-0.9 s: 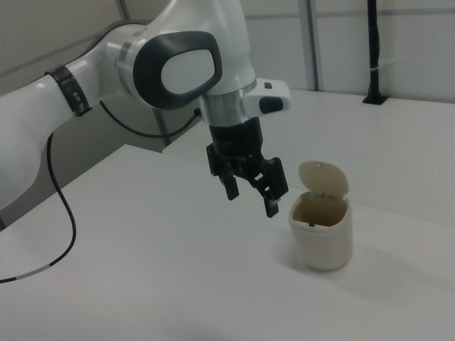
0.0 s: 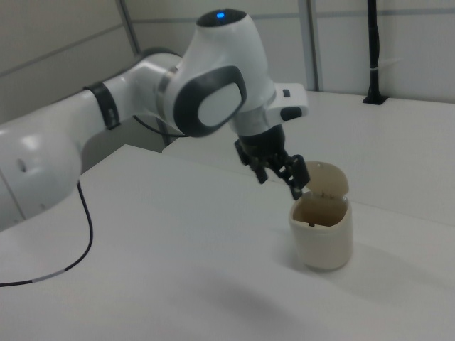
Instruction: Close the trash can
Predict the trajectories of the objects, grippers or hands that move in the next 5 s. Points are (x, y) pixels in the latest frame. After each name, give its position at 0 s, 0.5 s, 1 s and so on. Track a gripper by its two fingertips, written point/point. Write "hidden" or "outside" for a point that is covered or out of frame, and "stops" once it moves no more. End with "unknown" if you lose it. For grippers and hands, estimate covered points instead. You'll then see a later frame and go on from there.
beige trash can lid: (323, 179) (323, 179) (323, 179) (323, 179) (323, 179) (322, 189) (320, 204) (320, 206) stops
gripper: (296, 197)/(264, 183) (326, 167)/(294, 154) (347, 160)/(318, 148) (335, 153)/(318, 147) (331, 158)/(330, 158) (327, 179)/(327, 179) (314, 204)/(313, 203) (313, 213)/(313, 213) (312, 214)/(312, 214) (313, 190)/(300, 186) (300, 206)/(269, 194)

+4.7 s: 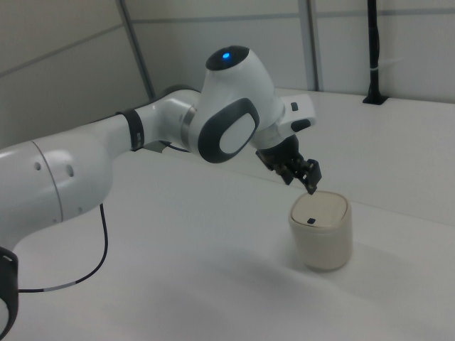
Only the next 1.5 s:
gripper: (314, 190)/(294, 182) (284, 218)/(251, 204) stops

